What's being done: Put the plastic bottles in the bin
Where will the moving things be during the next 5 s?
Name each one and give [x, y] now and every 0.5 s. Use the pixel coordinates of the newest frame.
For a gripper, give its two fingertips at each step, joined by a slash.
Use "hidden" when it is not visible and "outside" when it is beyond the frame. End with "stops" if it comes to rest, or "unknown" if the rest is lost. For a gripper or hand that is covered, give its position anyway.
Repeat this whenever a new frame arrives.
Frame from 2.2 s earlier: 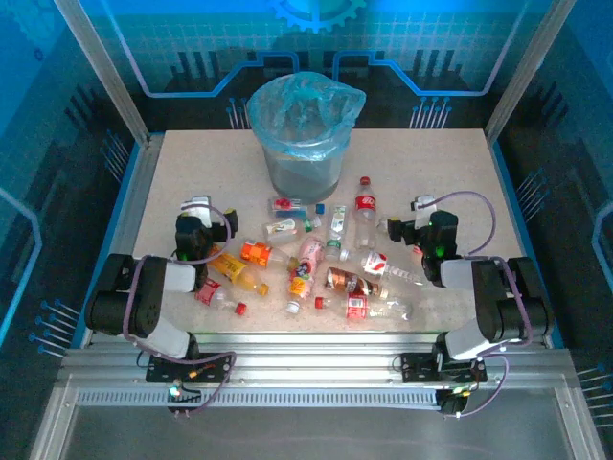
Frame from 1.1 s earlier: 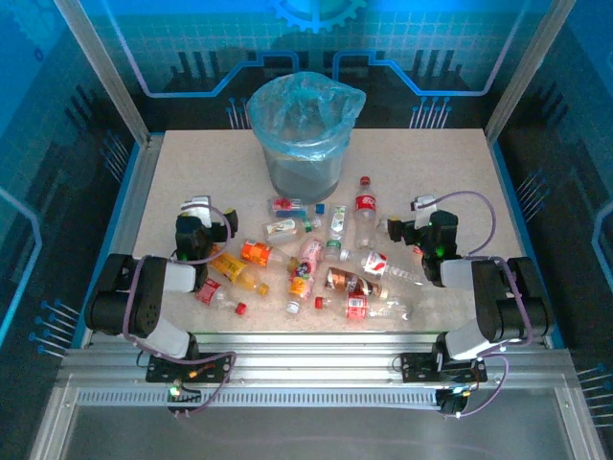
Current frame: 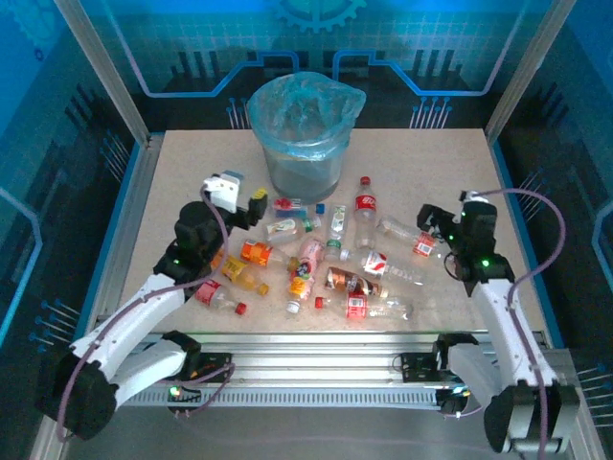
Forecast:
clear cola bottle with red label: [416, 240] [416, 240] [416, 240] [416, 240] [416, 239] [417, 235] [421, 224] [424, 219] [425, 215] [424, 211] [421, 206]
robot's left gripper: [232, 178]/[261, 188] [337, 203]/[357, 231] [373, 228]/[389, 257] [370, 237]/[383, 267] [369, 238]/[382, 268] [371, 234]/[385, 265] [372, 234]/[385, 265] [375, 232]/[388, 263] [376, 230]/[389, 261] [380, 224]/[392, 256] [379, 214]/[391, 245]
robot's right gripper: [428, 210]/[458, 222] [452, 238]/[466, 261] [456, 243]/[467, 268] [455, 241]/[462, 265] [452, 242]/[456, 266] [453, 242]/[454, 259] [457, 246]/[458, 255] [463, 235]/[463, 251] [466, 231]/[464, 248] [467, 221]/[464, 238] [465, 208]/[462, 222]

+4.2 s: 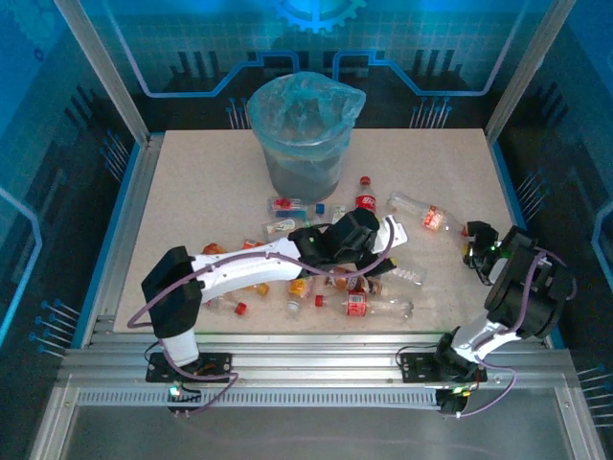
clear cola bottle with red label: [426, 214] [423, 209] [420, 204] [417, 199] [401, 163] [383, 133] hidden [297, 123] [300, 136] [303, 146] [303, 146]
robot's left gripper: [378, 227]/[391, 258] [379, 224]/[390, 255] [377, 210]/[389, 241] [369, 202]/[383, 232] [298, 130]/[327, 146] [268, 109]/[298, 114] [257, 137]/[284, 141] [243, 141]/[270, 146] [239, 139]/[269, 144] [240, 139]/[268, 144] [267, 147]/[293, 155]
robot's right gripper: [467, 226]/[464, 244] [468, 218]/[464, 234] [459, 203]/[457, 213] [451, 192]/[451, 199] [450, 127]/[455, 133] [405, 106]/[414, 109] [352, 46]/[365, 45] [287, 66]/[296, 63] [282, 97]/[301, 91] [291, 90]/[311, 83] [364, 140]/[383, 138]

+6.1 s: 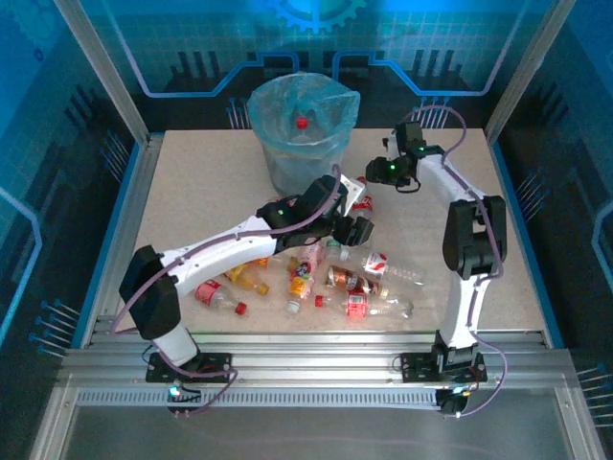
clear cola bottle with red label: [363, 215] [363, 215] [363, 216] [374, 214] [360, 186] [345, 159] [325, 128] [284, 98] [279, 132] [291, 141] [292, 142]
robot's left gripper: [346, 213]/[368, 226] [348, 209]/[370, 222] [346, 211]/[369, 224] [346, 208]/[368, 221] [325, 181]/[350, 192] [280, 172]/[307, 180] [235, 167]/[263, 168] [229, 159]/[256, 157] [224, 158]/[251, 156] [225, 160]/[251, 157] [223, 164]/[249, 161]
robot's right gripper: [369, 177]/[383, 179] [359, 176]/[372, 179] [355, 185]/[366, 187] [366, 180]/[374, 182] [382, 146]/[391, 147] [364, 119]/[377, 117] [324, 69]/[337, 64] [268, 36]/[280, 30] [259, 84]/[269, 79] [262, 83]/[279, 75] [255, 79]/[273, 68]

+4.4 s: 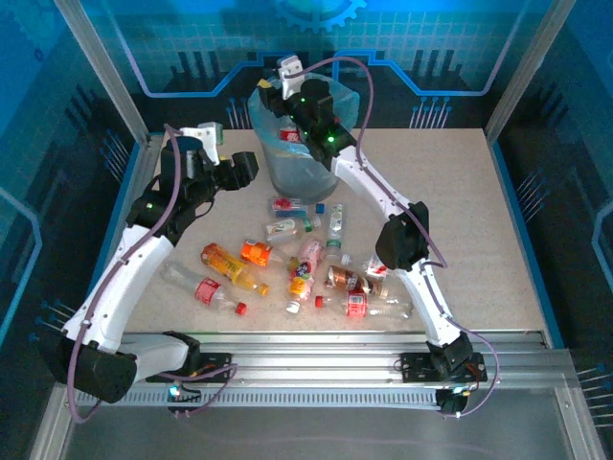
clear cola bottle with red label: [366, 307] [366, 307] [366, 307] [366, 307] [366, 307] [366, 307] [366, 307] [366, 307] [368, 310] [374, 294] [353, 228]
robot's left gripper: [225, 160]/[251, 157] [223, 162]/[249, 159] [231, 178]/[255, 178] [276, 247]/[291, 274] [280, 288]/[276, 325] [265, 279]/[266, 315] [264, 277]/[265, 313] [264, 277]/[265, 313] [263, 278]/[264, 313] [264, 259]/[271, 296] [253, 169]/[284, 198]
robot's right gripper: [263, 82]/[280, 74] [255, 83]/[273, 73] [281, 109]/[298, 97] [324, 285]/[322, 262] [332, 307]/[327, 286] [324, 309]/[322, 290] [319, 311]/[318, 294] [321, 313]/[319, 298] [321, 313]/[320, 303] [325, 291]/[326, 281] [316, 206]/[320, 194]

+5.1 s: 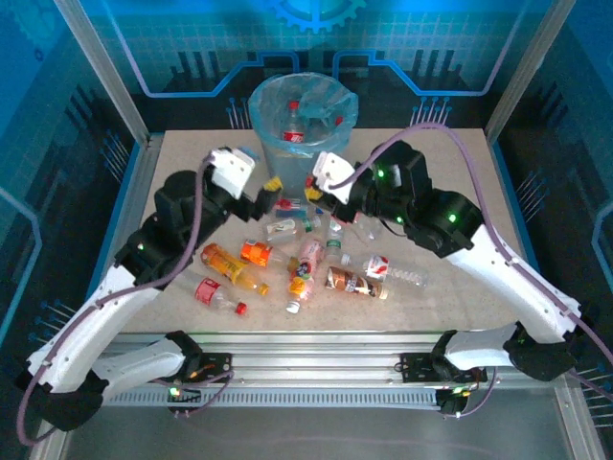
clear cola bottle with red label: [348, 213] [306, 122] [284, 103] [285, 121] [287, 140] stops
robot's left gripper: [241, 155]/[276, 178] [228, 132]/[264, 139] [225, 136]/[260, 142] [221, 142]/[255, 147] [216, 147]/[250, 151] [208, 146]/[242, 149] [216, 147]/[245, 147] [257, 197]/[283, 201] [265, 229]/[289, 233] [212, 251]/[240, 242] [170, 269]/[193, 244]
robot's right gripper: [310, 188]/[315, 176] [281, 87]/[289, 75] [264, 61]/[271, 53] [263, 108]/[269, 102] [262, 120]/[270, 112] [261, 97]/[267, 90] [277, 98]/[290, 86] [318, 230]/[326, 217] [319, 257]/[324, 241] [258, 282]/[262, 266] [235, 277]/[242, 263]

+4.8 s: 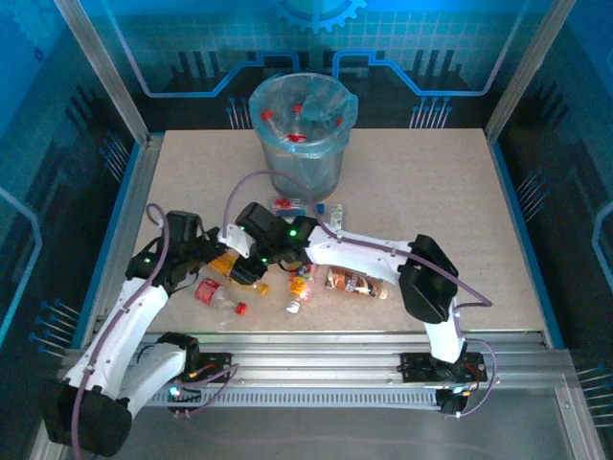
clear cola bottle with red label: [202, 287] [202, 287] [201, 287] [196, 280] [187, 180] [251, 88] [301, 92] [311, 120] [315, 128] stops
robot's left gripper: [192, 256]/[219, 240] [166, 283]/[181, 254] [175, 289]/[187, 264] [175, 284]/[182, 269] [127, 175]/[136, 161] [236, 40]/[252, 37] [298, 57]/[314, 59] [290, 74]/[317, 77] [285, 68]/[312, 70] [225, 158]/[254, 157] [168, 265]/[197, 248]
robot's right gripper: [235, 275]/[242, 260] [239, 278]/[247, 264] [247, 272]/[255, 258] [248, 270]/[256, 255] [269, 174]/[281, 159] [305, 134]/[320, 120] [325, 138]/[341, 127] [326, 139]/[341, 128] [320, 151]/[335, 139] [281, 236]/[289, 219] [226, 260]/[234, 246]

